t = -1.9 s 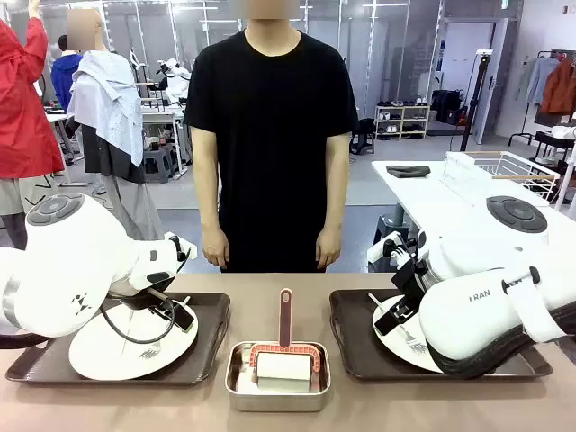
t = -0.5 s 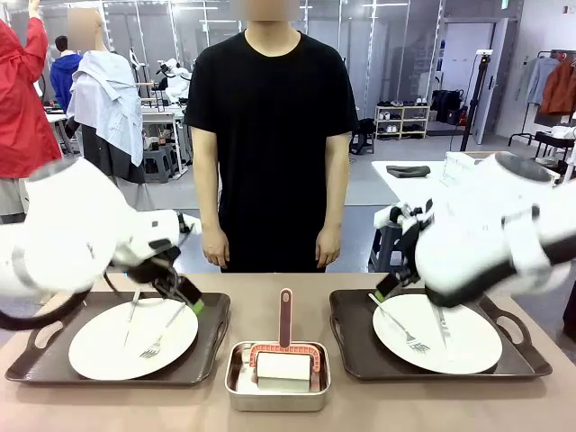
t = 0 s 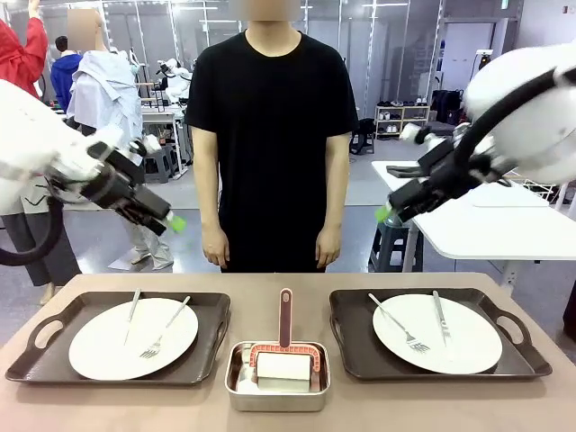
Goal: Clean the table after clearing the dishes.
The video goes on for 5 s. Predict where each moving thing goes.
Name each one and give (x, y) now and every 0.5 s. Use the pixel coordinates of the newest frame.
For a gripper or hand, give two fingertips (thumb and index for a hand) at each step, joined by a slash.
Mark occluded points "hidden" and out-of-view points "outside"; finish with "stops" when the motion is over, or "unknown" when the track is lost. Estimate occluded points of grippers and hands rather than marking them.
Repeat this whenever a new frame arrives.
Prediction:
dark brown tray: (438, 334) (438, 334) (438, 334) (438, 334) (438, 334) (438, 334) (438, 334) (438, 334) (444, 314) (450, 295) (457, 239)
white plate: (436, 333) (436, 333) (436, 333) (436, 333) (436, 333) (436, 333) (436, 333) (436, 333) (444, 311) (452, 289) (459, 234)
silver fork: (400, 325) (400, 325) (400, 325) (400, 325) (400, 325) (400, 325) (400, 325) (400, 325) (409, 306) (418, 287) (434, 238)
silver knife: (443, 323) (443, 323) (443, 323) (443, 323) (443, 323) (443, 323) (443, 323) (443, 323) (447, 305) (450, 288) (452, 235)
hand on the left: (228, 260)/(224, 268) (228, 260)/(224, 268) (228, 259)/(224, 267) (227, 259)/(223, 267) (233, 261)/(229, 270) (268, 268)/(262, 277) (296, 267)/(292, 276) (314, 254)/(314, 264) (335, 264)/(333, 275) (356, 274)/(352, 287) (413, 248)/(406, 258)
hand on the right: (317, 260)/(319, 268) (317, 260)/(319, 268) (317, 259)/(319, 267) (315, 258)/(316, 267) (313, 252)/(314, 260) (314, 224)/(313, 232) (342, 213)/(342, 221) (409, 225)/(415, 235) (428, 236)/(438, 241) (447, 247)/(461, 247) (430, 213)/(442, 209)
robot's left gripper: (181, 229)/(164, 231) (101, 210)/(97, 229) outside outside stops
robot's right gripper: (401, 219)/(379, 217) (481, 231)/(474, 204) outside outside outside stops

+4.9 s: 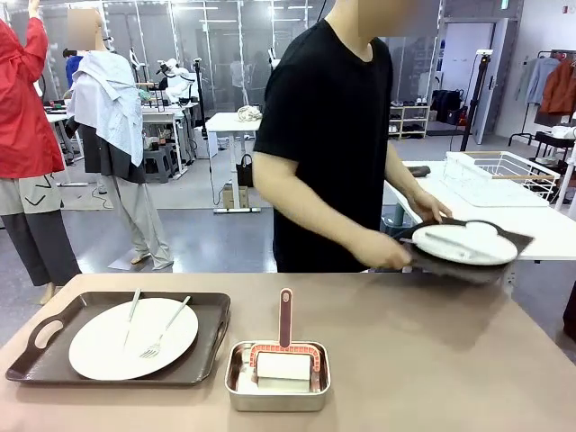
dark brown tray: (462, 249) (438, 200) (430, 193) stops
white plate: (464, 244) (436, 196) (425, 189) stops
silver fork: (436, 247) (428, 200) (422, 191) (422, 190) hidden hidden (422, 190) stops
silver knife: (457, 244) (434, 198) (427, 189) (427, 189) hidden hidden (427, 189) (427, 189) (427, 189) hidden hidden
hand on the left: (409, 257)/(400, 267) (432, 212)/(426, 220) (435, 201)/(429, 210) (431, 200)/(426, 209) (428, 202)/(424, 211) (423, 199)/(419, 209) (417, 194)/(412, 204) (421, 191)/(423, 195) (425, 192)/(431, 192) outside outside
hand on the right: (438, 220)/(451, 216) (397, 183)/(405, 180) outside outside outside outside outside outside outside outside outside
robot's right gripper: outside outside outside (435, 241)/(413, 232) (399, 251)/(377, 250) (405, 249)/(382, 247) (349, 245)/(333, 253) (299, 268)/(292, 284) (291, 287)/(289, 300) (286, 308)/(284, 320) (288, 320)/(286, 331)

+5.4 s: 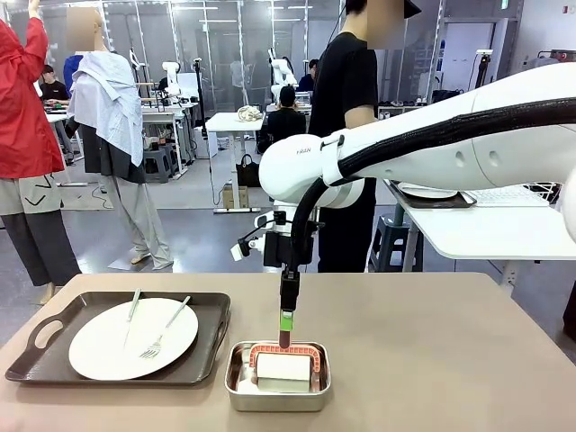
silver fork: (422, 190) (422, 190) (422, 190) (422, 190) hidden (420, 181) (415, 160) (413, 146) (416, 141) (418, 136) (438, 126)
pink lint roller: (284, 346) (284, 346) (289, 327) (327, 287) (375, 274) (375, 284) (361, 292) (353, 302) (355, 316) (381, 322) (427, 323)
dark gray cloth: hidden hidden hidden hidden (392, 147) hidden hidden (412, 149) (411, 145) (410, 139) (404, 143)
hand on the left: outside outside outside (444, 133)/(447, 138) (429, 157)/(433, 161) (424, 180)/(429, 183) (418, 157)/(419, 165) (414, 141)/(413, 151) (413, 134)/(412, 143) (406, 130)/(405, 139) (426, 127)/(427, 134)
robot's right gripper: (288, 323)/(286, 330) (285, 324)/(284, 324) (287, 315)/(286, 318) (323, 246)/(318, 247) (400, 261)/(393, 258) (401, 267)/(394, 264) (375, 274)/(369, 269) (370, 293)/(365, 288) (370, 311)/(365, 306) (398, 312)/(393, 307) (446, 310)/(440, 306)

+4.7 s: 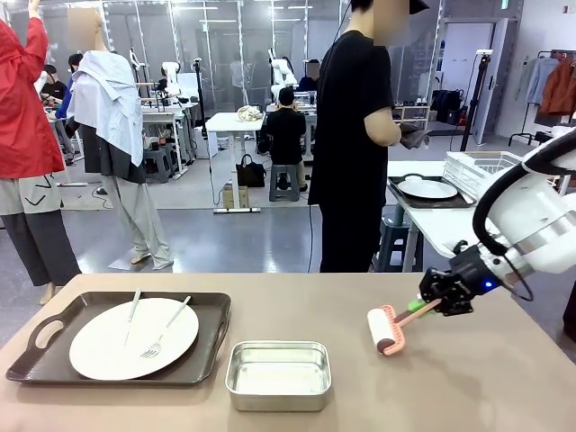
white plate: (427, 188) (427, 188) (427, 188) (427, 188) (427, 188) (429, 184) (440, 170) (446, 162) hidden hidden hidden
silver fork: (418, 135) (452, 120) hidden hidden hidden hidden hidden hidden hidden hidden hidden
pink lint roller: (398, 323) (446, 323) (474, 320) (501, 317) (523, 315) (525, 317) (525, 316) (495, 303) (420, 271) (344, 240) (294, 278)
dark gray cloth: (410, 137) (400, 147) hidden hidden hidden (410, 150) (427, 157) (437, 161) hidden hidden hidden
hand on the left: (400, 130)/(400, 138) (444, 126)/(445, 131) (443, 148)/(443, 154) (442, 170)/(441, 177) (440, 188)/(438, 196) (437, 185)/(435, 193) (433, 165)/(437, 173) (431, 153)/(437, 161) outside outside outside
robot's right gripper: (417, 313)/(411, 308) (465, 307)/(457, 304) (505, 303)/(495, 301) (521, 301)/(511, 301) (532, 290)/(522, 290) (533, 293)/(523, 293) (533, 291)/(522, 291) (533, 291)/(522, 291) (468, 232)/(460, 236) (357, 209)/(352, 216) (292, 255)/(289, 263)

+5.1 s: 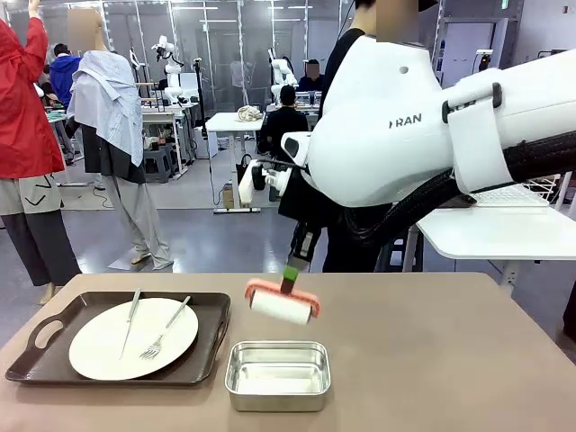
pink lint roller: (285, 289) (292, 300) (289, 320) (275, 338) (277, 347) stops
hand on the left: outside outside outside outside outside (435, 203)/(430, 214) (407, 205)/(400, 215) (389, 209)/(379, 217) (355, 217)/(346, 225) (306, 227)/(299, 235) (256, 237)/(252, 245)
robot's right gripper: (292, 267)/(290, 275) (297, 276)/(296, 284) (293, 291)/(292, 299) (275, 312)/(274, 319) (274, 324)/(274, 330) (277, 324)/(277, 330) (278, 320)/(278, 332) (279, 305)/(280, 324) (279, 284)/(281, 312) stops

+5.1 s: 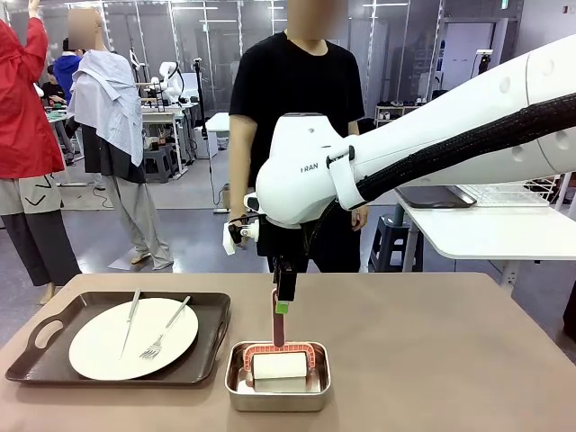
dark brown tray: (125, 338) (125, 338) (125, 338) (125, 338) (125, 338) (125, 338) (125, 338) (126, 337) (141, 325) (225, 278) (331, 228)
white plate: (133, 338) (133, 338) (133, 338) (133, 338) (133, 338) (133, 338) (133, 338) (134, 337) (148, 325) (231, 276) (336, 223)
silver fork: (165, 330) (165, 330) (165, 330) (165, 330) (165, 330) (165, 330) (165, 330) (166, 329) (177, 317) (248, 268) (340, 217)
silver knife: (130, 321) (130, 321) (130, 321) (130, 321) (130, 321) (130, 321) (130, 321) (130, 321) (141, 310) (217, 269) (317, 226)
hand on the left: (247, 239)/(243, 247) (259, 247)/(256, 256) (271, 256)/(269, 265) (247, 262)/(244, 270) (214, 268)/(210, 274) (177, 264)/(174, 273) (132, 262)/(126, 273) (86, 296)/(69, 301) (95, 292)/(77, 295) (168, 260)/(158, 267) (264, 228)/(265, 239)
hand on the right: (354, 223)/(354, 230) (359, 243)/(360, 250) (364, 262)/(367, 269) (341, 268)/(345, 275) (311, 270)/(315, 277) (285, 267)/(288, 276) (261, 269)/(264, 279) (222, 302)/(234, 311) (230, 290)/(239, 298) (278, 247)/(289, 252) (343, 203)/(356, 203)
robot's right gripper: (280, 283)/(281, 310) (298, 247)/(290, 263) (409, 233)/(403, 218) (537, 278)/(535, 246) (557, 302)/(562, 265) (558, 301)/(563, 264) (560, 302)/(564, 265) outside outside stops

